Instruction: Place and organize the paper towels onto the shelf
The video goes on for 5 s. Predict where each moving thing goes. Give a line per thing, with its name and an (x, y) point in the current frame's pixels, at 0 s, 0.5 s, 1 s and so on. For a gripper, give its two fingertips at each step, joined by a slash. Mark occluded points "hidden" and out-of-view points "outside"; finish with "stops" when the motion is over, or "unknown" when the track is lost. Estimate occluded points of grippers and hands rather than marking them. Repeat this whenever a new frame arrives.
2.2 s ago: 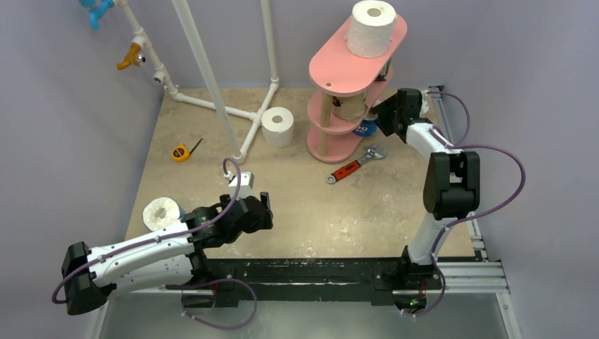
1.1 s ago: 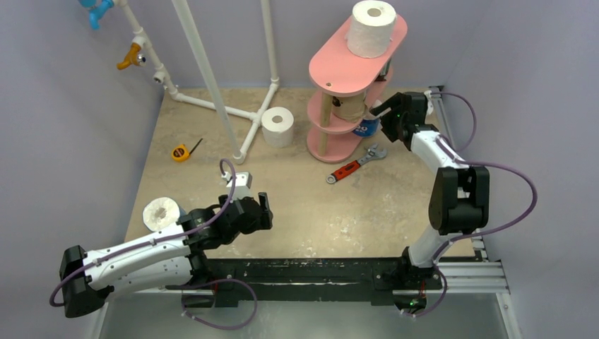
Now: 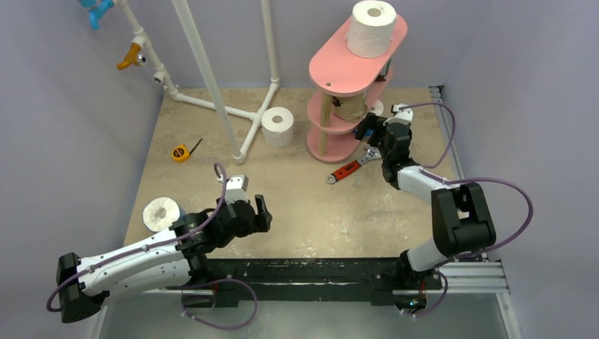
robot's right gripper: (359, 124)/(384, 130) (373, 129)/(393, 140) (386, 133)/(390, 138) (383, 131)/(384, 132) (380, 126)/(381, 127) (378, 122)/(378, 123) (373, 116)/(374, 117) (369, 116)/(370, 117) (366, 120)/(372, 126) (358, 130)/(372, 141) (353, 131)/(368, 141)

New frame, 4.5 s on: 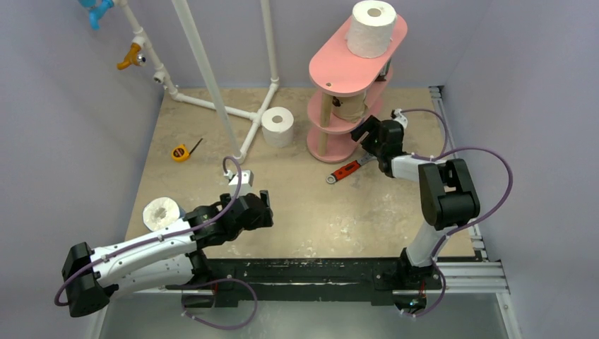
robot's left gripper: (246, 214)/(271, 212) (243, 215)/(269, 213) (232, 212)/(258, 209) (211, 215)/(238, 206) (197, 220)/(222, 203) (176, 221)/(197, 196) (156, 237)/(170, 207) (159, 241)/(166, 211) (154, 239)/(158, 211) (152, 233)/(156, 208) (156, 237)/(161, 209)
robot's right gripper: (354, 132)/(368, 142) (355, 134)/(369, 144) (363, 142)/(383, 157) (369, 170)/(389, 184) (357, 181)/(378, 190) (354, 183)/(374, 191) (350, 186)/(371, 193) stops

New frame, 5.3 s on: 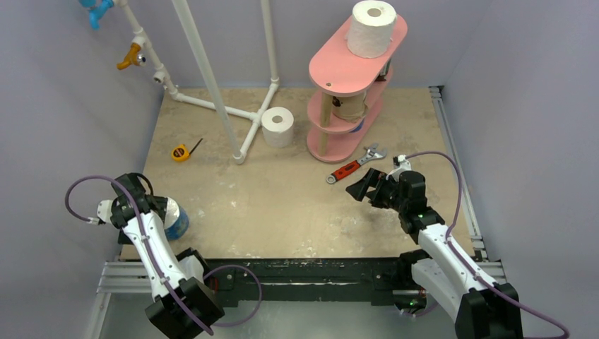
blue-wrapped paper roll: (170, 218) (171, 218) (171, 218) (178, 207) (199, 197) (240, 191) (284, 184) (309, 189) (313, 192) stops
robot's left gripper: (157, 239)/(162, 213) (160, 237)/(163, 219) (162, 234)/(164, 220) (167, 224)/(171, 210) (185, 210)/(193, 197) (212, 199)/(224, 191) (267, 181)/(281, 180) (294, 183)/(307, 185) (298, 184)/(311, 186) (294, 184)/(315, 188) (266, 166)/(295, 164)
robot's right gripper: (347, 188)/(366, 193) (347, 188)/(366, 193) (347, 188)/(366, 193) (347, 188)/(365, 194) (347, 188)/(365, 193) (348, 186)/(368, 193) (351, 187)/(371, 195) (360, 184)/(381, 197) (360, 186)/(381, 200) (360, 188)/(381, 201) (353, 183)/(373, 194)

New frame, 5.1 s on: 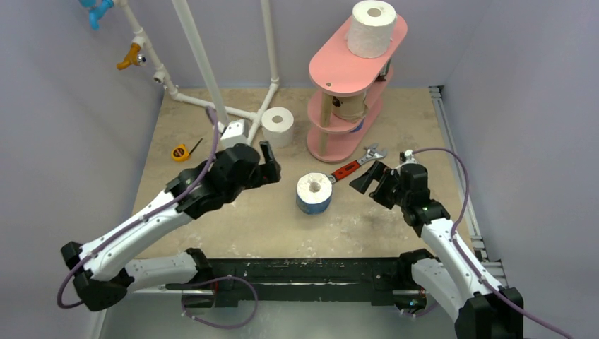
blue-wrapped paper roll: (314, 193) (314, 193) (314, 193) (314, 193) (314, 193) (314, 193) (316, 193) (325, 188) (339, 172) (351, 158) (352, 149)
robot's left gripper: (251, 172)/(279, 167) (230, 206)/(253, 195) (227, 212)/(250, 199) (228, 217)/(250, 204) (230, 218)/(252, 205) (231, 219)/(254, 206) (232, 219)/(254, 207) (232, 219)/(254, 207) (231, 220)/(253, 208) stops
robot's right gripper: (351, 183)/(370, 194) (328, 183)/(348, 191) (318, 185)/(337, 191) (320, 185)/(338, 191) (319, 186)/(335, 190) (321, 186)/(332, 189) (323, 186)/(333, 189) (330, 185)/(340, 187) (356, 165)/(366, 170) (362, 151)/(370, 159) (365, 139)/(372, 148)

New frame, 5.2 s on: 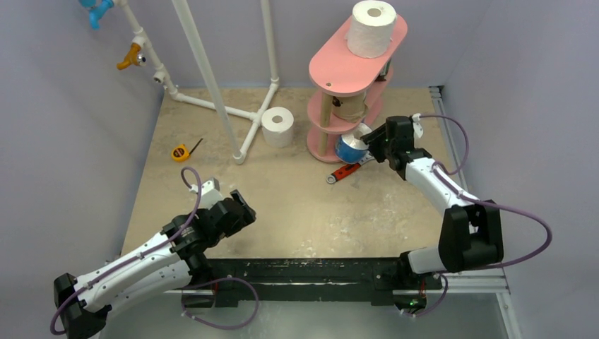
blue-wrapped paper roll: (353, 145) (349, 142) (346, 138) stops
robot's right gripper: (363, 138)/(370, 148) (361, 135)/(367, 144) (358, 131)/(363, 140) (355, 132)/(360, 141) (352, 130)/(360, 142) (353, 130)/(364, 145) (358, 145)/(372, 156) (355, 157)/(370, 163) (346, 150)/(361, 155) (343, 148)/(356, 152) (341, 146)/(353, 150)

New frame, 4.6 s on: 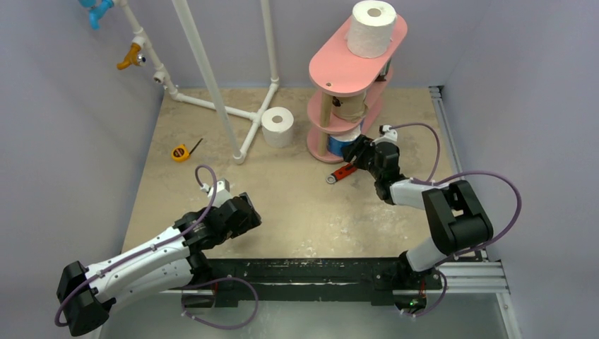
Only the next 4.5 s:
robot's left gripper: (236, 227)/(258, 216) (235, 227)/(258, 217) (234, 227)/(257, 217) (234, 227)/(257, 217) (233, 227)/(256, 217) (233, 227)/(256, 217) (233, 227)/(256, 217) (231, 224)/(254, 213) (232, 203)/(256, 190) (256, 178)/(275, 161)
robot's right gripper: (342, 148)/(355, 152) (339, 145)/(352, 149) (336, 143)/(348, 148) (333, 142)/(345, 147) (332, 142)/(345, 147) (335, 137)/(348, 143) (340, 140)/(355, 146) (362, 154)/(382, 162) (354, 177)/(373, 183) (349, 189)/(368, 194)

